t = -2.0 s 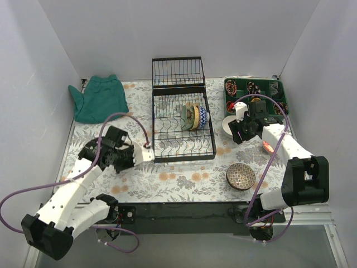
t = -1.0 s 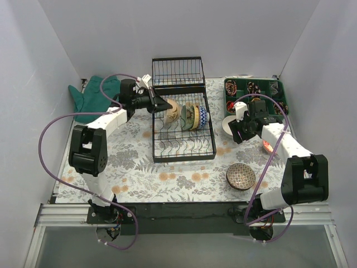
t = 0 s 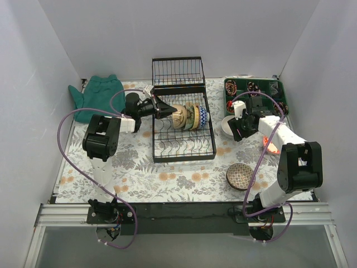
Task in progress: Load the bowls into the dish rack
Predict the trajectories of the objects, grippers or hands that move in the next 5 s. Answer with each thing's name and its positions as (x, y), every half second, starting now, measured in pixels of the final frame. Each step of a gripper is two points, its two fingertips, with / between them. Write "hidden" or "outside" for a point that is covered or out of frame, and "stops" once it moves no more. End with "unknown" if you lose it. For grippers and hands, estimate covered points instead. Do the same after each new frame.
white bowl: (233, 126) (232, 126) (231, 127) (230, 127) (230, 127) (230, 127) (230, 127) (230, 127) (230, 127) (229, 126) (218, 120)
robot's left gripper: (177, 110)/(177, 110) (177, 112)/(177, 111) (174, 113)/(174, 113) (173, 114)/(174, 110) (171, 112)/(174, 108) (163, 106)/(169, 103) (182, 88)/(187, 98) (223, 129)/(224, 138) (227, 126)/(228, 134) (229, 137)/(229, 140) (232, 138)/(232, 139)
robot's right gripper: (235, 139)/(245, 134) (234, 142)/(243, 136) (232, 142)/(242, 136) (232, 142)/(241, 136) (235, 136)/(245, 130) (237, 135)/(248, 128) (258, 128)/(271, 127) (268, 131)/(281, 133) (267, 136)/(279, 138) (265, 138)/(277, 140) (264, 139)/(275, 141)

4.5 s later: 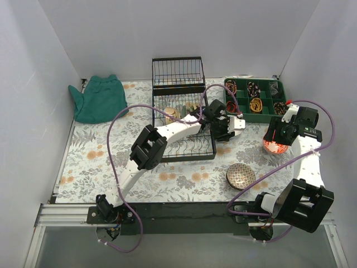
white bowl: (230, 127) (219, 120) (207, 114) (204, 120) (204, 128) (207, 132) (209, 134) (208, 139) (204, 141) (201, 140) (199, 140)
robot's left gripper: (229, 135)/(229, 141) (231, 139)/(232, 140) (213, 109)/(214, 109) (208, 109)/(209, 108) (208, 117)/(209, 115) (211, 122)/(212, 121) (213, 124)/(213, 123) (211, 132)/(211, 131) (207, 134)/(208, 133) (202, 132)/(203, 131) (195, 138)/(200, 131)
robot's right gripper: (265, 138)/(277, 140) (264, 139)/(276, 141) (264, 141)/(275, 143) (263, 144)/(274, 146) (263, 148)/(274, 150) (264, 149)/(275, 151) (264, 150)/(275, 151) (262, 154)/(273, 155) stops

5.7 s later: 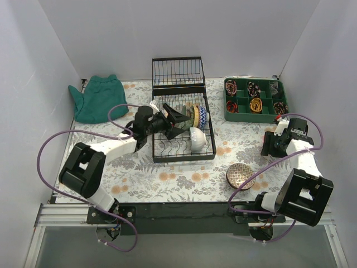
brown lattice-patterned bowl: (240, 176) (240, 176) (240, 176) (240, 176) (240, 177) (240, 179) (241, 179) (224, 176) (202, 176) (187, 179) (182, 179)
pink bowl with floral interior: (240, 178) (240, 178) (240, 178) (240, 178) (240, 178) (239, 180) (240, 180) (223, 177) (202, 177) (187, 180) (182, 179)
robot's left gripper: (184, 130)/(189, 118) (175, 113)/(185, 110) (191, 108)/(200, 124) (161, 113)/(174, 127) (152, 114)/(166, 125) (116, 105)/(135, 112) (108, 105)/(127, 110) (101, 110)/(121, 114) (101, 115)/(121, 119) (100, 116)/(121, 120) (104, 112)/(123, 120)
robot's right gripper: (262, 154)/(273, 155) (264, 145)/(276, 147) (262, 130)/(271, 128) (247, 165)/(249, 155) (244, 172)/(244, 164) (242, 174)/(242, 168) (240, 173)/(240, 171) (225, 168)/(225, 167) (197, 170)/(197, 169) (180, 170)/(180, 169) (179, 171)/(177, 164)

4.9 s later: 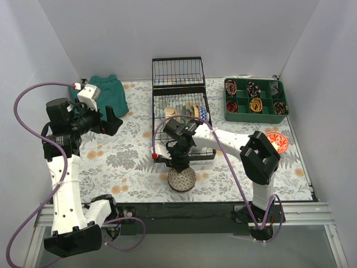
brown lattice-patterned bowl: (182, 179) (182, 178) (182, 178) (182, 178) (182, 178) (182, 177) hidden (176, 125) (179, 133) (179, 138) (176, 136)
robot's left gripper: (103, 114)/(122, 120) (134, 127)/(145, 142) (184, 166)/(187, 184) (185, 184)/(192, 198) (185, 185)/(189, 192) (186, 187)/(187, 189) (185, 179)/(186, 181) (179, 129)/(180, 130) (178, 133)/(178, 133) (175, 134)/(176, 133) (170, 131)/(170, 130)
robot's right gripper: (178, 172)/(176, 167) (188, 161)/(187, 152) (235, 118)/(247, 112) (249, 133)/(262, 130) (251, 133)/(263, 131) (250, 137)/(262, 135) (250, 137)/(261, 136) (252, 137)/(263, 136) (257, 139)/(268, 138) (259, 143)/(271, 141) (258, 146)/(270, 144)

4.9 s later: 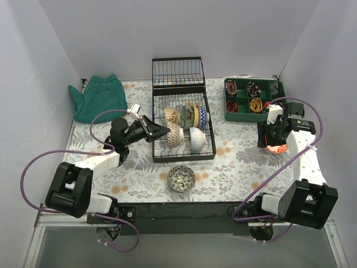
brown lattice-patterned bowl: (175, 135) (177, 139) (180, 140) (184, 140) stops
pink bowl with floral interior: (181, 179) (181, 179) (181, 179) (181, 179) (181, 179) (181, 179) (181, 179) hidden (181, 179) (181, 179) (178, 158)
robot's left gripper: (170, 130)/(170, 129) (171, 133)/(171, 132) (176, 135)/(176, 134) (181, 134)/(182, 133) (181, 136)/(182, 135) (173, 140)/(177, 133) (162, 138)/(168, 145) (183, 176)/(179, 188) (183, 186)/(180, 194) (182, 189)/(180, 193) (181, 191)/(181, 193)
robot's right gripper: (259, 145)/(270, 143) (258, 148)/(269, 146) (257, 150)/(269, 148) (257, 151)/(269, 149) (257, 151)/(269, 149) (256, 150)/(267, 148) (255, 148)/(266, 145) (255, 139)/(266, 135) (256, 135)/(268, 131) (255, 137)/(267, 133) (255, 138)/(267, 135)

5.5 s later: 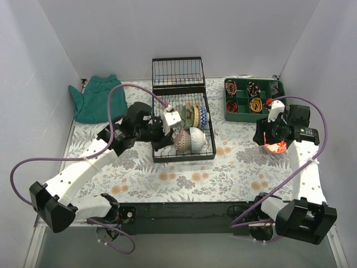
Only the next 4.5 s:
pink bowl with floral interior: (173, 134) (171, 136) (170, 142) (171, 141) (172, 139) (171, 139) (169, 141) stops
robot's left gripper: (174, 141)/(175, 142) (166, 134)/(166, 134) (168, 136)/(168, 135) (169, 137)/(169, 136) (170, 132)/(170, 132) (170, 133)/(170, 133) (168, 137)/(168, 136) (166, 141)/(167, 136) (158, 130)/(160, 122) (141, 116)/(149, 112)
robot's right gripper: (254, 138)/(266, 136) (256, 133)/(268, 131) (260, 137)/(272, 134) (261, 139)/(273, 136) (260, 143)/(272, 141) (261, 143)/(272, 141) (260, 146)/(272, 144) (260, 146)/(272, 143) (261, 142)/(273, 140) (261, 144)/(270, 142)

